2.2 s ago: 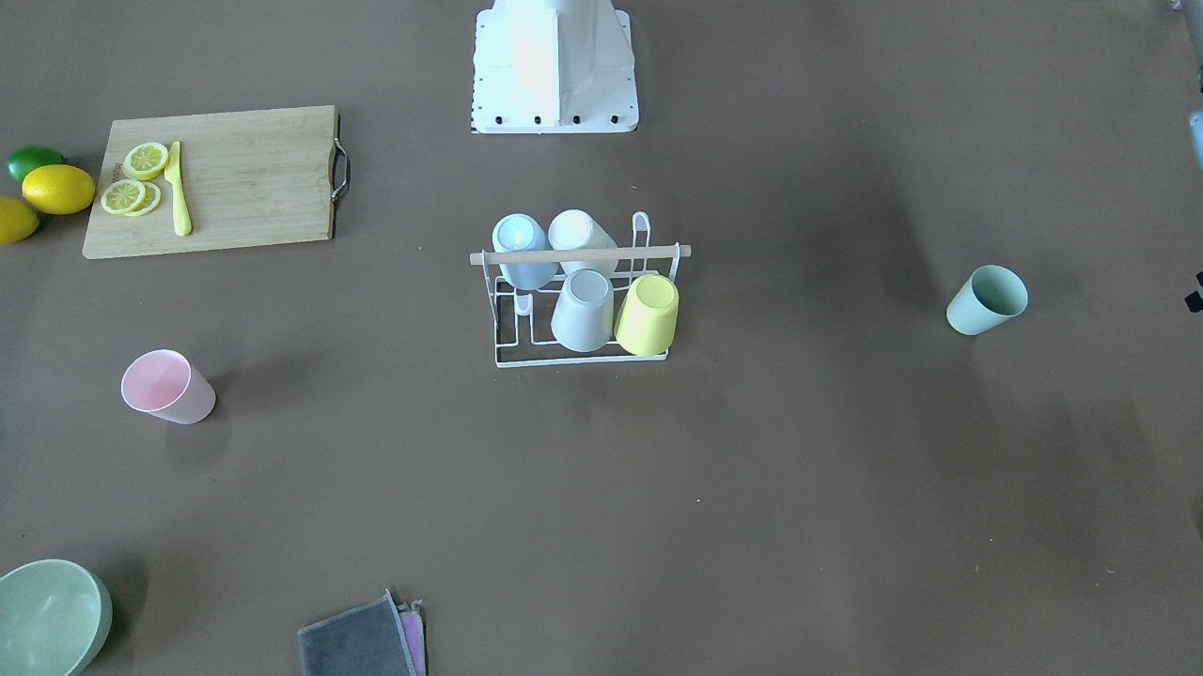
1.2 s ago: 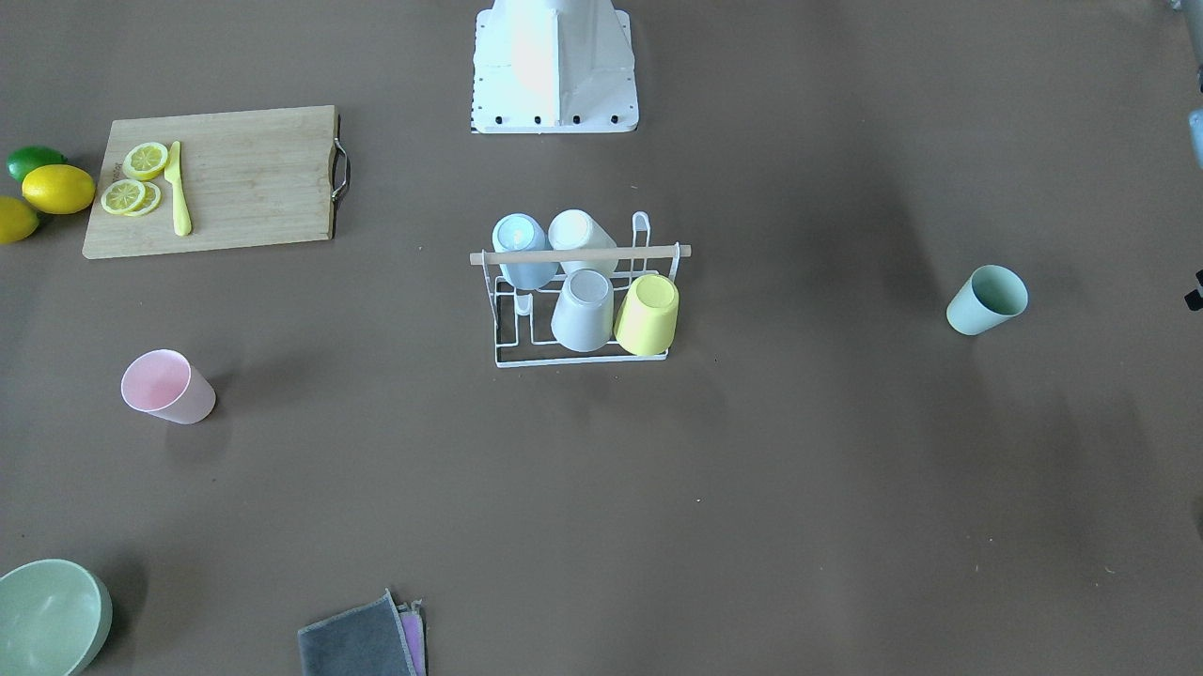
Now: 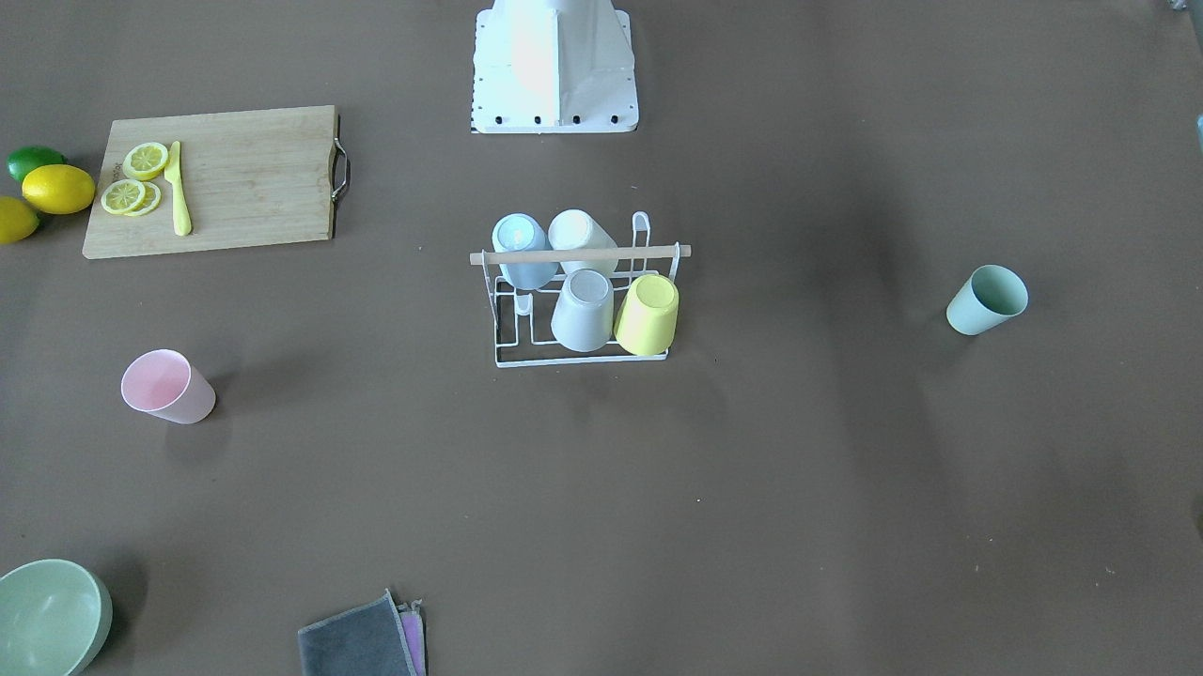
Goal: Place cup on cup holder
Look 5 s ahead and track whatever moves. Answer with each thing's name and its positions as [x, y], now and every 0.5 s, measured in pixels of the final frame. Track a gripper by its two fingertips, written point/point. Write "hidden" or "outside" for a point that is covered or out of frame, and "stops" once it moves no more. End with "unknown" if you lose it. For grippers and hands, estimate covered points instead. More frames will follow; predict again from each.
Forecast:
robot's left gripper: outside outside outside/[1179, 369] [1153, 372]/[1076, 370] [1082, 365]/[1012, 361] [1057, 353]/[989, 342] [1045, 357]/[981, 338] [1043, 366]/[980, 342] [1024, 365]/[961, 341] [1012, 361]/[952, 335] [1024, 360]/[964, 331]
robot's right gripper: outside outside outside outside outside outside [49, 428]/outside [134, 430]/[48, 448] [154, 423]/[74, 444] [196, 415]/[117, 435] [203, 408]/[126, 428]

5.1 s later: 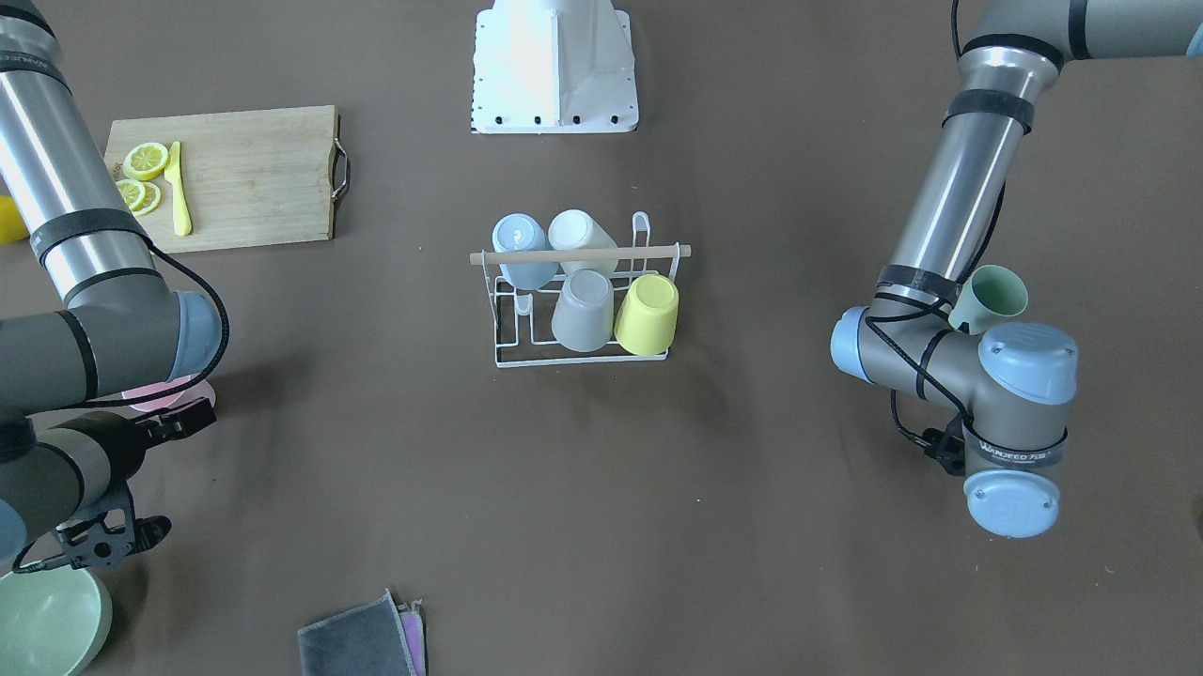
robot's left gripper: [1025, 359]/[965, 330] [1027, 355]/[965, 326] [1031, 349]/[970, 319] [1024, 343]/[963, 315] [1024, 334]/[964, 308] [1024, 327]/[965, 303] [1023, 323]/[965, 300] [1022, 318]/[962, 296] [1018, 313]/[964, 293] [1014, 308]/[972, 293] [1028, 314]/[984, 298]
robot's right gripper: [202, 407]/[125, 427] [202, 405]/[126, 426] [211, 404]/[137, 425] [215, 404]/[141, 427] [219, 401]/[146, 424] [218, 395]/[146, 419] [214, 390]/[143, 414] stops

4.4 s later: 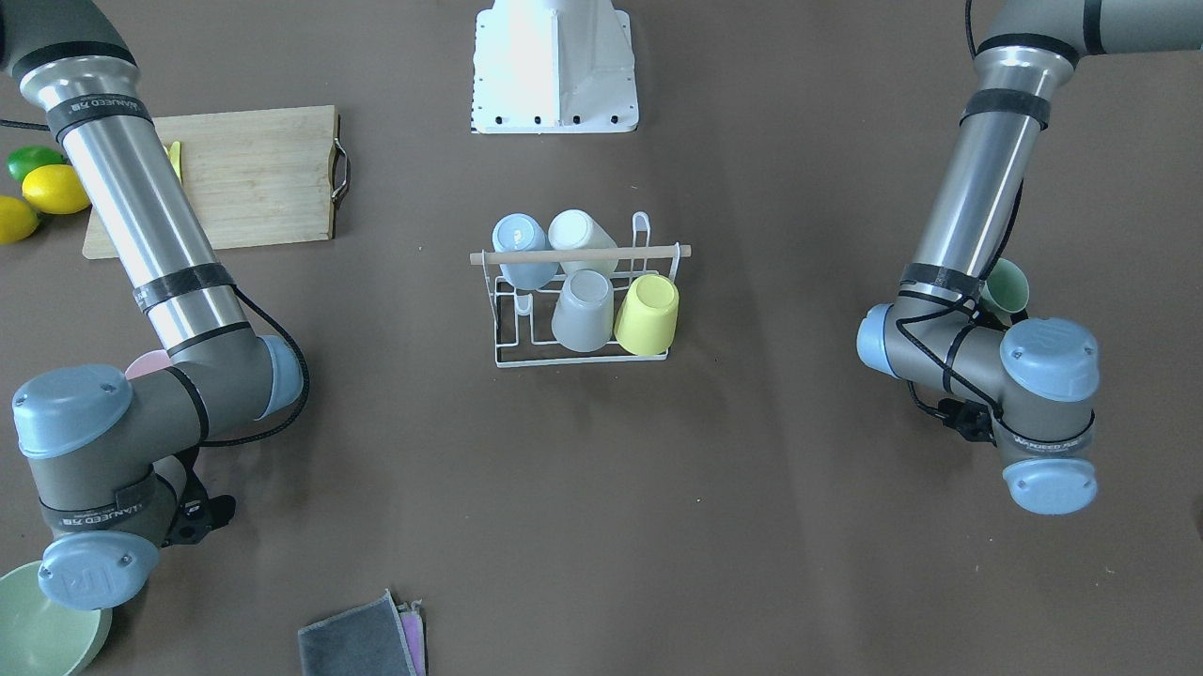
mint green cup: [989, 297] [976, 310] [963, 323] [949, 336] [922, 333] [893, 325] [859, 292] [825, 260] [789, 231] [750, 207] [710, 183]
pink cup: [169, 387] [171, 386] [173, 384] [175, 383] [169, 393] [156, 417] [153, 478] [150, 538] [170, 557] [236, 493] [301, 429]
robot's left gripper: [1012, 309]/[970, 293] [1022, 311]/[980, 295] [1027, 320]/[981, 301] [983, 330]/[934, 307] [948, 335]/[898, 306] [924, 340]/[874, 304] [935, 326]/[880, 286] [893, 294]/[839, 254] [827, 236]/[774, 200] [799, 206]/[746, 174] [721, 177]/[671, 151]
robot's right gripper: [221, 383]/[151, 407] [220, 383]/[149, 407] [217, 383]/[155, 404] [215, 383]/[162, 401] [212, 386]/[155, 404] [201, 394]/[137, 421] [209, 436]/[144, 480] [194, 526]/[122, 576] [215, 567]/[140, 618] [273, 512]/[208, 564] [339, 414]/[293, 474]

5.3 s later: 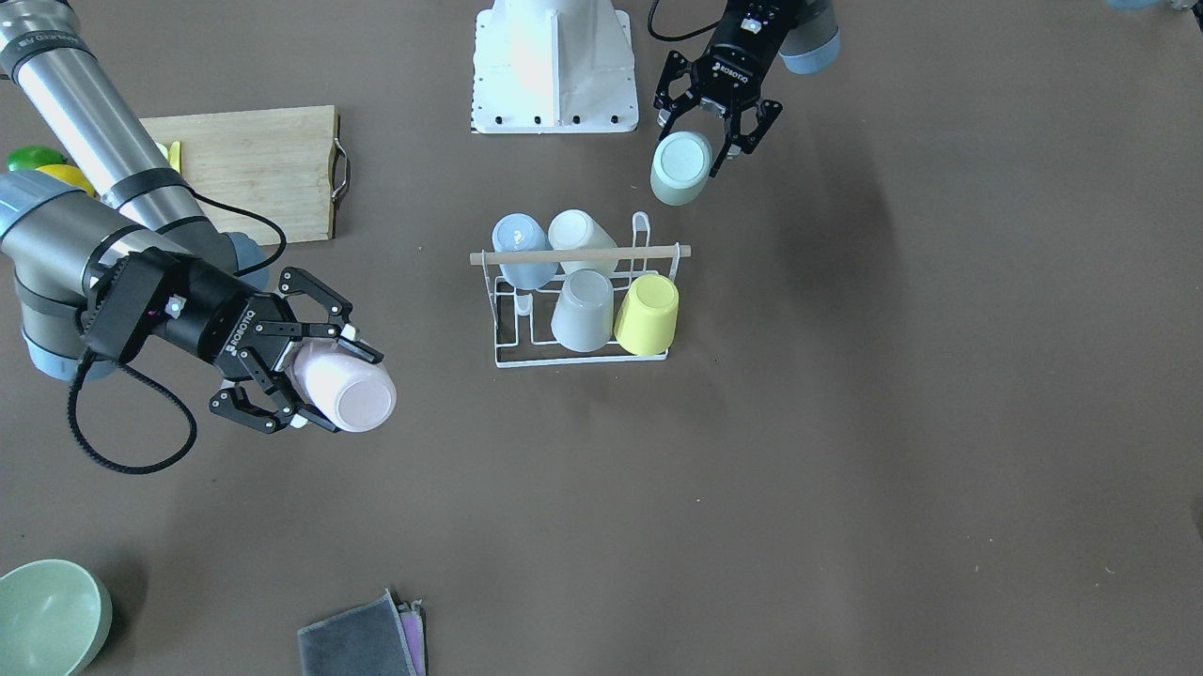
mint green cup: [682, 167] [686, 203] [683, 226] [675, 242] [668, 253] [661, 265] stops
pink cup: [346, 385] [402, 338] [438, 323] [458, 323] [472, 317] [486, 311] [497, 306] [506, 302] [515, 298] stops
robot's left gripper: [710, 173]/[661, 149] [717, 211]/[667, 190] [710, 233]/[660, 215] [702, 244]/[650, 229] [703, 251]/[652, 237] [715, 249]/[643, 230] [718, 243]/[644, 223] [731, 234]/[654, 216] [755, 231]/[677, 214] [792, 278]/[706, 264] [835, 343]/[745, 330]
robot's right gripper: [383, 364]/[348, 427] [438, 307]/[412, 373] [475, 298]/[449, 363] [491, 303]/[464, 366] [500, 298]/[473, 361] [521, 287]/[496, 349] [542, 274]/[516, 334] [544, 273]/[519, 331] [545, 278]/[520, 334] [549, 279]/[524, 334] [555, 276]/[530, 331]

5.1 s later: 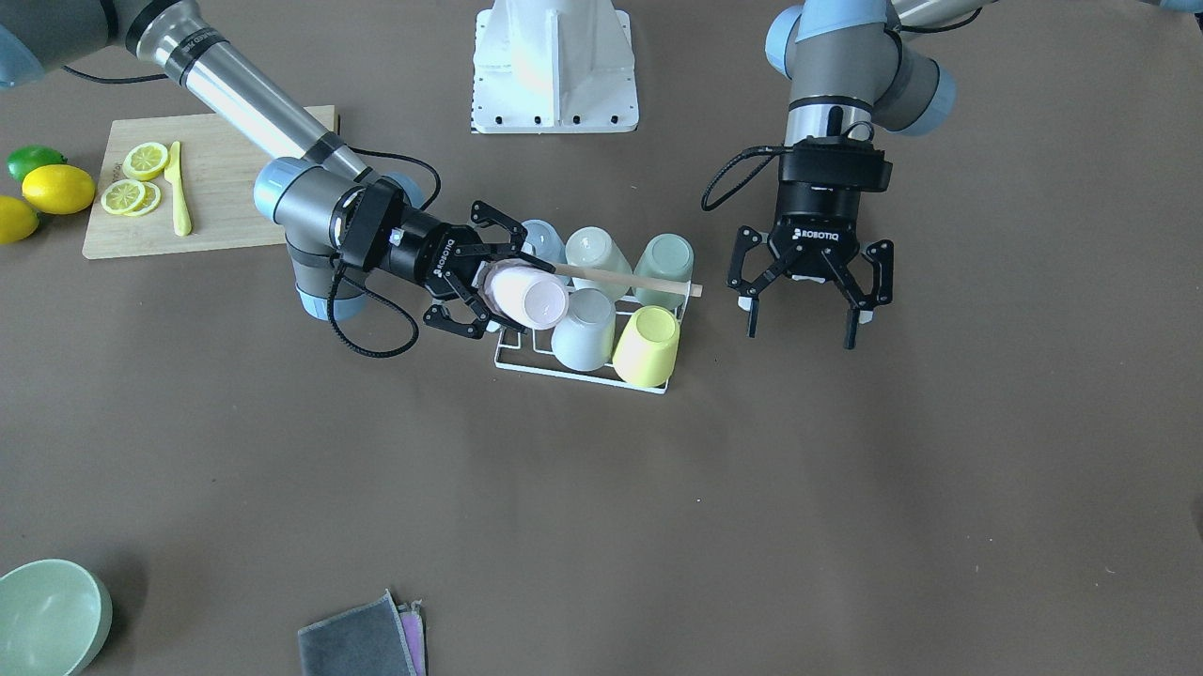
robot's left gripper: [843, 349]/[752, 338] [912, 385]/[820, 379] [1055, 360]/[973, 372] outside/[1162, 349] outside outside outside outside outside outside outside
robot's right gripper: [555, 276]/[531, 331] [556, 274]/[531, 328] [555, 273]/[530, 329] [549, 263]/[515, 338] [541, 266]/[505, 344] [517, 282]/[472, 368] [469, 362]/[401, 453] [318, 496]/[221, 583] [280, 479]/[181, 538] [227, 348]/[127, 381] [8, 329]/outside

